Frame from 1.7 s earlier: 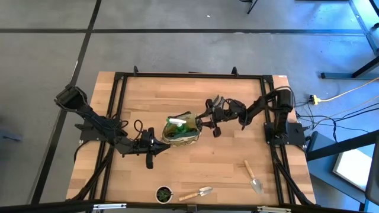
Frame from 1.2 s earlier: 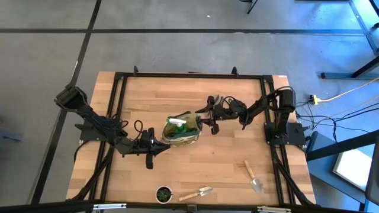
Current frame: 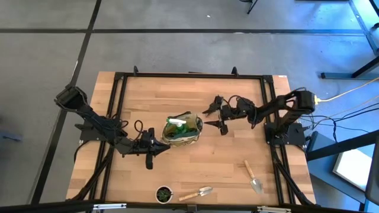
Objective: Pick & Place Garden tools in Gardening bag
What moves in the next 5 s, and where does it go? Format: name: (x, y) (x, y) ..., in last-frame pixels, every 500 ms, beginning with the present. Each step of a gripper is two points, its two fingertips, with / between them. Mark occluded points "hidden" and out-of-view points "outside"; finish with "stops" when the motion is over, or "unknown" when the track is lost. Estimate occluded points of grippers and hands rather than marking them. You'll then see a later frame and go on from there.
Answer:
robot's left gripper: (170, 147)/(170, 147) (170, 147)/(170, 147) (171, 151)/(171, 152) (172, 144)/(172, 144) (168, 142)/(168, 142) (168, 141)/(168, 141) (168, 141)/(168, 141) stops
robot's right gripper: (204, 123)/(203, 113) (207, 118)/(207, 110) (214, 114)/(217, 110) (217, 106)/(224, 106) (213, 107)/(219, 109) (218, 105)/(225, 108) (215, 102)/(222, 106) (217, 101)/(223, 104) (218, 102)/(223, 104) (220, 102)/(221, 102) (219, 91)/(220, 92)

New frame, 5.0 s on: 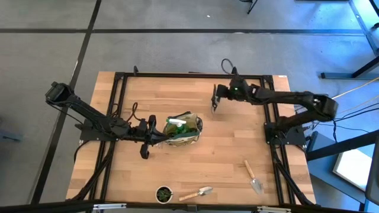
green-handled pruning shears: (214, 99) (214, 114) (213, 128) (208, 138) (198, 144) (192, 150) (185, 157) (184, 156) (182, 156) stops
robot's left gripper: (169, 138)/(169, 138) (166, 146)/(166, 146) (155, 158)/(155, 158) (179, 151)/(179, 152) (157, 185)/(155, 190) (179, 161)/(178, 165) (180, 161)/(179, 166) (180, 157)/(179, 165) stops
robot's right gripper: (219, 91)/(220, 92) (218, 92)/(218, 91) (221, 124)/(219, 122) (193, 132)/(192, 130) (198, 139)/(196, 137) (194, 147)/(193, 144) (183, 152)/(181, 150) (181, 152)/(180, 149) (180, 149)/(179, 146) (178, 149)/(177, 146) (177, 148)/(176, 145)

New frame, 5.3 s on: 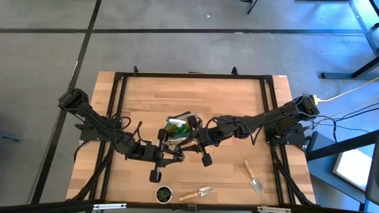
green-handled pruning shears: (179, 154) (179, 154) (178, 151) (170, 140) (161, 131) (154, 129) (147, 127) (152, 129) (160, 127) (164, 129) (165, 129)
robot's left gripper: (182, 159)/(182, 161) (182, 159)/(182, 161) (182, 154)/(182, 156) (175, 144)/(175, 146) (168, 131)/(169, 133) (162, 131)/(162, 133) (152, 126)/(153, 128) (155, 130)/(155, 132) (163, 127)/(163, 129) (168, 127)/(168, 129) (168, 132)/(168, 134)
robot's right gripper: (177, 148)/(176, 145) (177, 148)/(174, 138) (180, 143)/(178, 129) (189, 142)/(189, 128) (194, 140)/(193, 126) (221, 132)/(217, 118) stops

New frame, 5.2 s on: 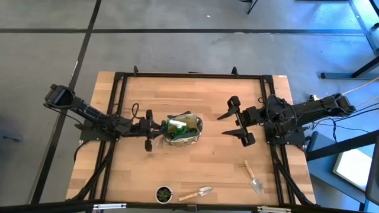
robot's left gripper: (168, 129)/(168, 131) (172, 130)/(172, 131) (173, 130)/(173, 132) (171, 131)/(171, 133) (171, 132)/(171, 134) (171, 133)/(171, 135) (171, 130)/(171, 137) (167, 131)/(167, 138) (161, 131)/(161, 138) (157, 139)/(154, 148) (153, 135)/(150, 144)

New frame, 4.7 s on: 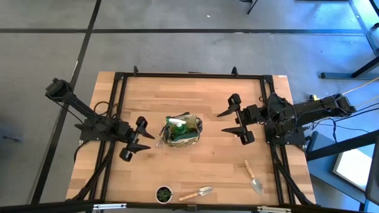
robot's left gripper: (154, 139)/(151, 148) (153, 132)/(149, 141) (152, 123)/(150, 132) (154, 113)/(153, 122) (154, 111)/(153, 120) (154, 111)/(153, 120) (155, 111)/(154, 120) (156, 112)/(155, 121) (157, 115)/(156, 123) (159, 112)/(159, 120) (157, 100)/(161, 105)
robot's right gripper: (221, 130)/(217, 116) (224, 132)/(218, 119) (228, 145)/(220, 132) (227, 154)/(219, 142) (216, 144)/(213, 132) (214, 136)/(213, 126) (213, 119)/(217, 112) (216, 120)/(221, 115) (214, 136)/(219, 131) (213, 133)/(219, 128) (207, 146)/(211, 140)

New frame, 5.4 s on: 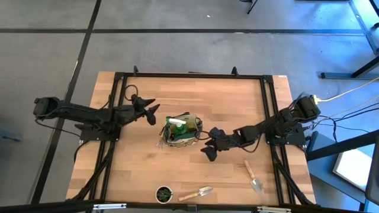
green-handled pruning shears: (167, 134) (167, 134) (167, 134) (167, 134) (167, 135) (169, 139) (172, 144) (174, 149) (176, 151) stops
green and white spray bottle: (179, 126) (179, 126) (179, 126) (179, 126) (180, 127) (181, 130) (182, 133) (182, 136) stops
robot's left gripper: (156, 100)/(160, 104) (160, 108)/(163, 113) (163, 112)/(163, 112) (164, 117)/(164, 117) (167, 127)/(167, 127) (171, 135)/(171, 135) (174, 141)/(174, 141) (171, 145)/(171, 145) (172, 148)/(172, 148) (171, 150)/(171, 150) (170, 151)/(170, 151)
robot's right gripper: (201, 150)/(205, 144) (198, 151)/(202, 146) (200, 149)/(201, 149) (200, 142)/(200, 142) (197, 140)/(197, 140) (197, 138)/(197, 138) (198, 139)/(198, 139) (198, 137)/(198, 137) (200, 132)/(200, 132) (200, 130)/(200, 130) (197, 127)/(197, 127)

